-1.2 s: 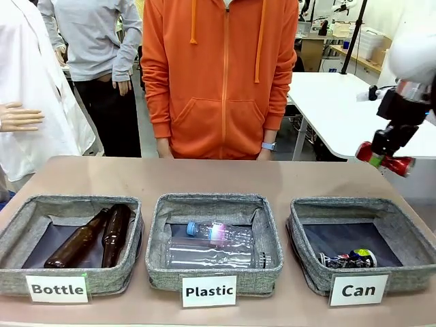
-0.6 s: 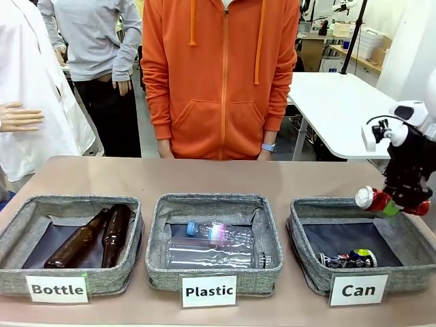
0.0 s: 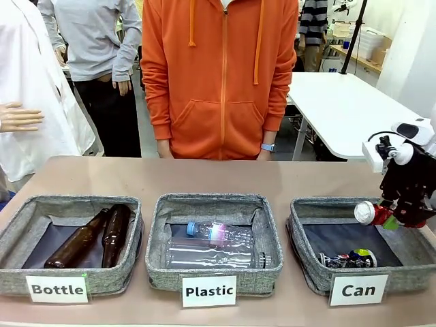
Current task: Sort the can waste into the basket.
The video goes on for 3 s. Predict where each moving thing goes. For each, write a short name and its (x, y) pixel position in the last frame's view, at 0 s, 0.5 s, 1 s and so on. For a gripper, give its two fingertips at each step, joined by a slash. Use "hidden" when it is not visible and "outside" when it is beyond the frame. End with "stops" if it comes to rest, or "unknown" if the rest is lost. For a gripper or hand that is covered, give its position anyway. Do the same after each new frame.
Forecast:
crushed red can: (390, 215) (373, 237) (359, 241) stops
robot's right gripper: (378, 209)/(387, 229) (377, 205)/(390, 231) (372, 211)/(375, 229) (378, 187)/(386, 173) (378, 153)/(397, 121) (374, 163)/(389, 132) (376, 163)/(391, 132)

